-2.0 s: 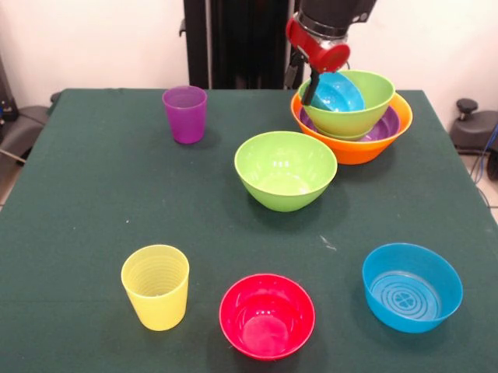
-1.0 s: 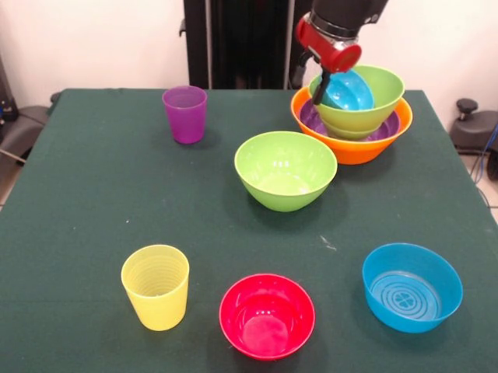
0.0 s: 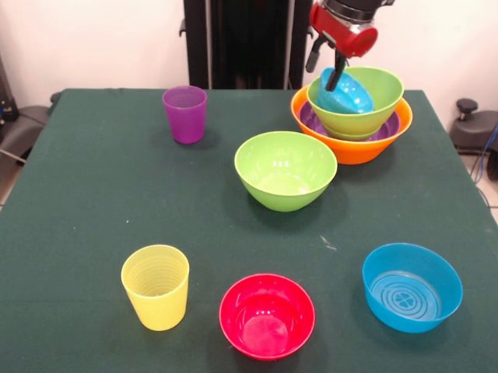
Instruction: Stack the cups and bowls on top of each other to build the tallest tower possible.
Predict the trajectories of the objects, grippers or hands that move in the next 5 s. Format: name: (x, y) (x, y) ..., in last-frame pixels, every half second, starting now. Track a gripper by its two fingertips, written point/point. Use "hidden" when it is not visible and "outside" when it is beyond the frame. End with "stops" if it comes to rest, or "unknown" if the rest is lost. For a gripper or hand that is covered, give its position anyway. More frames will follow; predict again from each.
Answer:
small blue bowl: (345, 94) (345, 94) (345, 94) (345, 94) (341, 95) (326, 95) (334, 93) (351, 84) (361, 73) stops
large green bowl: (356, 101) (356, 101) (356, 101) (355, 101) (352, 103) (338, 105) (348, 106) (363, 107) (368, 105) stops
gripper: (326, 88)/(311, 73) (327, 87)/(312, 73) (331, 88)/(316, 73) (325, 96)/(311, 82) (316, 101)/(302, 86) (308, 98)/(304, 93) (310, 97)/(306, 92) (325, 83)/(324, 81) (338, 63)/(337, 63) stops

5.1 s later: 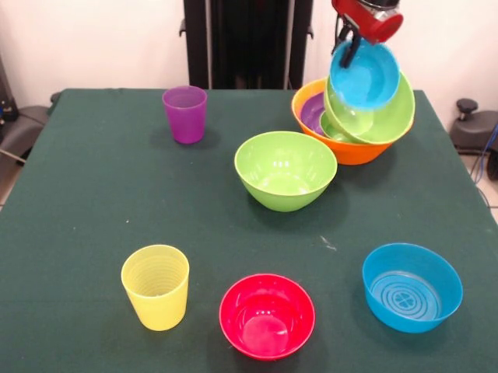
small blue bowl: (365, 74) (323, 95) (340, 97) (361, 95) stops
large green bowl: (370, 104) (333, 99) (346, 104) (362, 107) stops
gripper: (339, 63)/(339, 63) (342, 71)/(327, 54) (318, 73)/(304, 56) (312, 79)/(299, 62) (334, 79)/(319, 62) (369, 39)/(351, 25) (363, 17)/(344, 4) (330, 36)/(315, 22) (318, 59)/(303, 43) (320, 71)/(305, 55) (322, 83)/(306, 67)

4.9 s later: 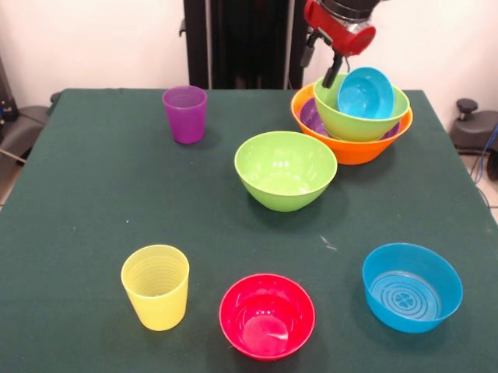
small blue bowl: (365, 96) (365, 96) (365, 96) (365, 96) (365, 96) (365, 96) (365, 96) (364, 95) (367, 92) (368, 86) (378, 71)
gripper: (322, 84)/(306, 68) (330, 93)/(313, 78) (354, 95)/(335, 80) (369, 94)/(349, 79) (358, 103)/(339, 88) (352, 102)/(334, 87) (357, 92)/(339, 78) (353, 78)/(342, 69) (348, 71)/(348, 71) (348, 71)/(348, 71) (358, 45)/(358, 45)

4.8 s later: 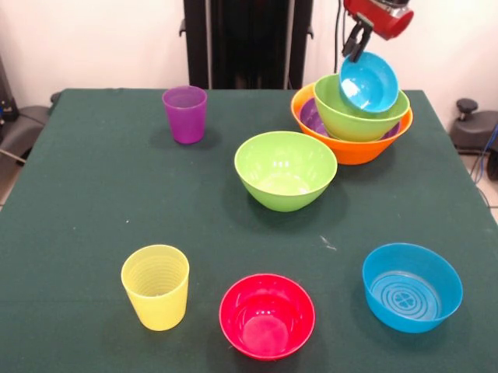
small blue bowl: (369, 82) (391, 53) (402, 56) (363, 72) (361, 89) (389, 80) (405, 68) (386, 65) (371, 71) (359, 86) (348, 104)
gripper: (349, 59)/(349, 59) (373, 28)/(373, 28) (378, 32)/(378, 32) (338, 48)/(338, 48) (340, 61)/(340, 61) (375, 52)/(375, 52) (379, 41)/(379, 41) (361, 37)/(361, 37) (347, 45)/(347, 45) (338, 49)/(338, 49) (333, 52)/(322, 42)

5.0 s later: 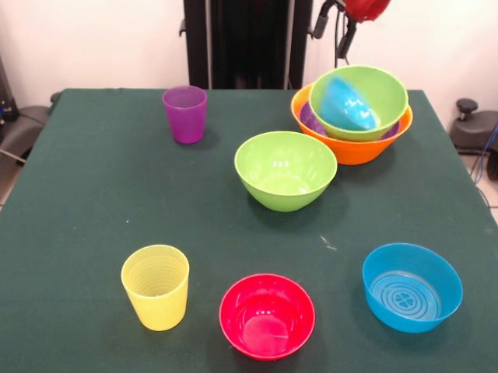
gripper: (333, 52)/(323, 42) (339, 52)/(322, 36) (337, 50)/(321, 35) (342, 52)/(324, 37) (342, 65)/(324, 49) (333, 82)/(316, 65) (329, 93)/(312, 76) (329, 100)/(313, 82) (330, 104)/(313, 87) (331, 106)/(314, 88) (337, 109)/(319, 93)

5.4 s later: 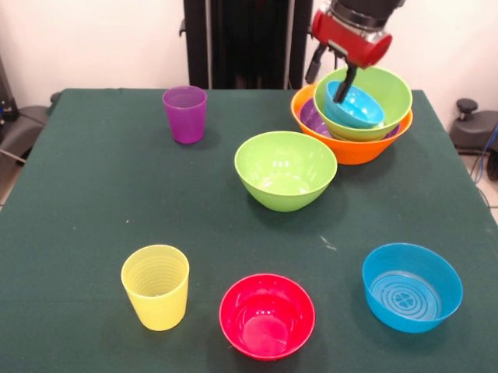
small blue bowl: (354, 105) (354, 105) (355, 105) (357, 107) (372, 95) (393, 92) (412, 99) (419, 101) stops
large green bowl: (363, 103) (363, 103) (363, 103) (366, 102) (384, 87) (406, 84) (424, 92) (429, 98) stops
small green bowl: (356, 124) (356, 124) (356, 124) (359, 124) (374, 122) (392, 123) (403, 124) stops
purple bowl: (350, 123) (350, 123) (350, 123) (350, 123) (358, 123) (377, 126) (392, 128) stops
large orange bowl: (352, 123) (352, 123) (352, 123) (352, 123) (360, 123) (380, 126) (396, 128) stops
gripper: (333, 101)/(313, 86) (331, 85)/(308, 73) (334, 86)/(309, 83) (343, 97)/(322, 101) (363, 103)/(344, 111) (378, 103)/(359, 113) (409, 88)/(391, 99) (439, 30)/(416, 41) outside/(428, 7) outside/(438, 4) outside/(455, 6)

